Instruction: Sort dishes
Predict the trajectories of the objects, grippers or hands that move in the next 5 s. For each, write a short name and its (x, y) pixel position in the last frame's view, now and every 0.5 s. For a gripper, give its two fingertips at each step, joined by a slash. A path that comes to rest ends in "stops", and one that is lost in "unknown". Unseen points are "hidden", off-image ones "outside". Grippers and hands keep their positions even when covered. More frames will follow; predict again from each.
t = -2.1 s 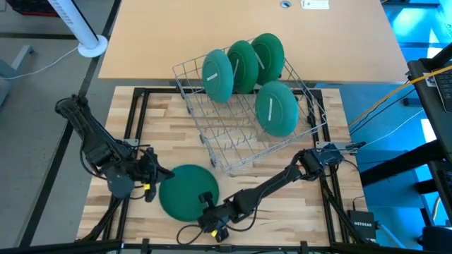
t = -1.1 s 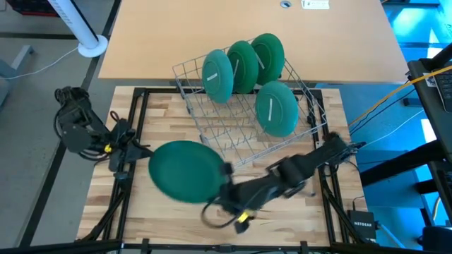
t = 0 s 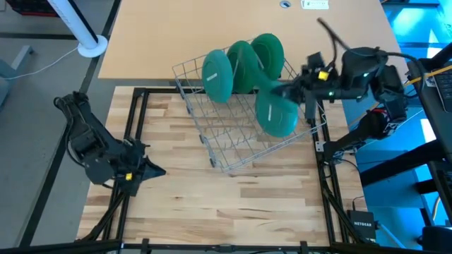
green plate: (264, 80) (223, 119) (202, 123) (221, 118) (234, 119) (239, 121) (239, 123) (240, 125) stops
robot's left gripper: (166, 173)/(166, 173) (171, 179)/(171, 179) stops
robot's right gripper: (271, 90)/(272, 90) (229, 133)/(229, 132) (222, 141)/(222, 141) (240, 123)/(240, 123) (252, 125)/(252, 125) (251, 124)/(251, 124) (247, 134)/(247, 133) (249, 131)/(248, 130) (250, 130)/(251, 130) (252, 127)/(253, 127) (254, 123)/(255, 122)

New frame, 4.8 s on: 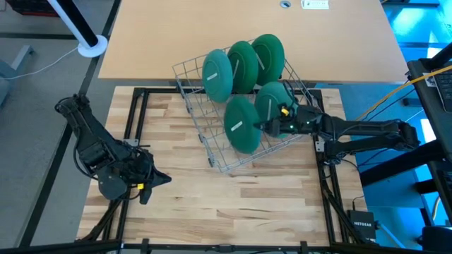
robot's left gripper: (172, 180)/(172, 180) (171, 180)/(172, 180) (171, 179)/(171, 180) (166, 147)/(166, 147) (180, 148)/(180, 148) (190, 155)/(190, 155) (189, 146)/(189, 146) (189, 139)/(189, 139) stops
robot's right gripper: (253, 125)/(254, 124) (259, 117)/(262, 116) (263, 114)/(264, 112) (291, 111)/(291, 106) (285, 129)/(284, 124) (278, 141)/(277, 135) (276, 139)/(275, 134) (280, 142)/(278, 136) (284, 158)/(280, 153) (282, 164)/(278, 159) (282, 164)/(278, 159)

